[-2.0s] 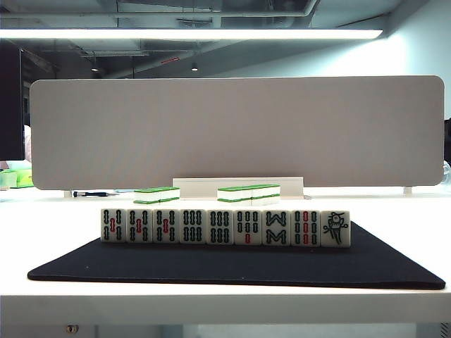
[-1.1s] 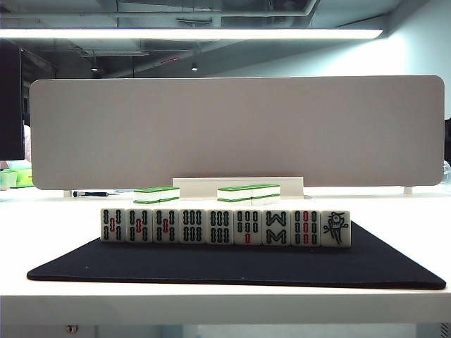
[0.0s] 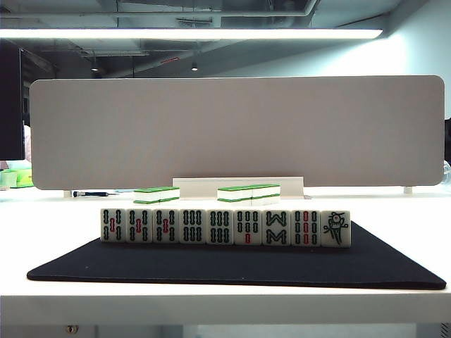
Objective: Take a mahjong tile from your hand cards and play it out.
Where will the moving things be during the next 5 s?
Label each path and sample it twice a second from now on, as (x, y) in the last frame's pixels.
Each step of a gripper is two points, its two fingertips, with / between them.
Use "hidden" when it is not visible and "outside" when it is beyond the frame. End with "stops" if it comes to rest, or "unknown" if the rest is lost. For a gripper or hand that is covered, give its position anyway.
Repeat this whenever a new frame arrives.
robot's left gripper: outside outside (5, 59)/(6, 58) (20, 83)/(21, 82) (10, 93)/(11, 92) (13, 94)/(14, 93) (43, 107)/(44, 106) (46, 108)/(47, 107) (44, 109)/(45, 108) (44, 110)/(45, 109) (40, 113)/(41, 112)
robot's right gripper: outside outside outside outside outside (435, 112)/(438, 114) (404, 127)/(407, 128) (352, 124)/(355, 124) (369, 156)/(372, 156) (366, 146)/(368, 146) (385, 161)/(396, 160)

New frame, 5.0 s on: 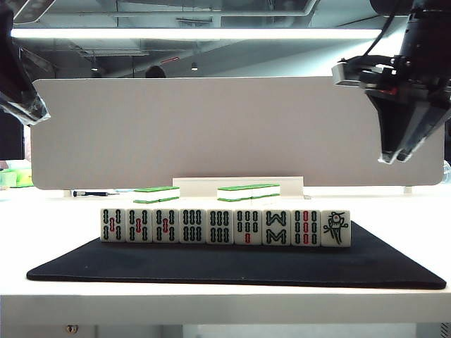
white and green mahjong tile with bird design: (335, 227) (335, 227) (335, 227) (335, 227) (335, 227) (335, 227) (335, 227) (338, 227) (335, 219) (306, 188) (260, 146)
robot's right gripper: (386, 162)/(398, 161) (361, 168)/(376, 165) (384, 213)/(392, 204) (365, 211)/(372, 195) (355, 224)/(358, 205) (334, 220)/(337, 200) (337, 236)/(339, 216) (339, 229)/(340, 222) (353, 223)/(353, 216) (311, 193)/(315, 187) (252, 146)/(259, 146)

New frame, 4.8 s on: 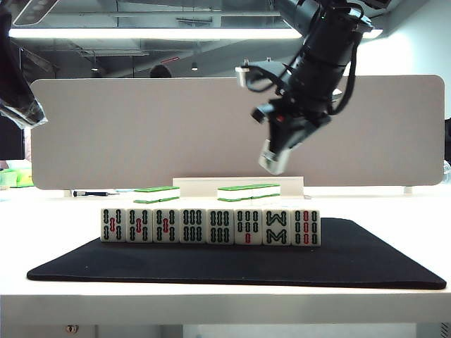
white and green mahjong tile with bird design: (274, 158) (238, 128) (242, 159) (230, 171) hidden hidden hidden hidden hidden hidden hidden
robot's left gripper: (38, 116)/(39, 116) (38, 116)/(39, 116) (38, 117)/(38, 116) (38, 117)/(38, 116) (38, 117)/(38, 116) (41, 113)/(42, 113) (52, 103)/(53, 103) (54, 66)/(55, 65) (48, 64)/(49, 63) stops
robot's right gripper: (275, 158)/(281, 155) (235, 124)/(244, 127) (235, 151)/(244, 156) (225, 163)/(232, 171) (245, 173)/(257, 187) (216, 128)/(220, 138) (216, 119)/(216, 119) (244, 80)/(244, 80) (243, 67)/(243, 67) (245, 74)/(245, 74) (249, 75)/(249, 75)

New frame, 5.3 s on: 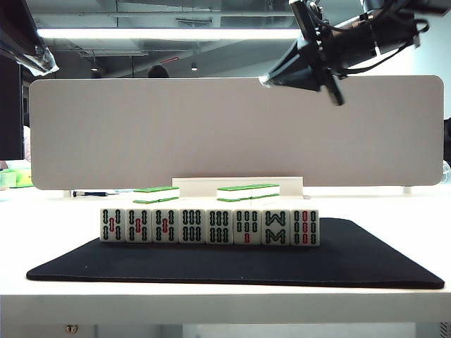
robot's left gripper: (48, 64)/(49, 63) (48, 64)/(49, 63) (48, 64)/(49, 63) (48, 64)/(49, 63) (48, 64)/(49, 63) (48, 64)/(49, 63) (48, 65)/(49, 64) (48, 64)/(49, 64) (40, 33)/(41, 33) outside outside
robot's right gripper: (264, 85)/(264, 85) (328, 105)/(328, 105) (427, 112)/(428, 112) outside outside outside outside stops

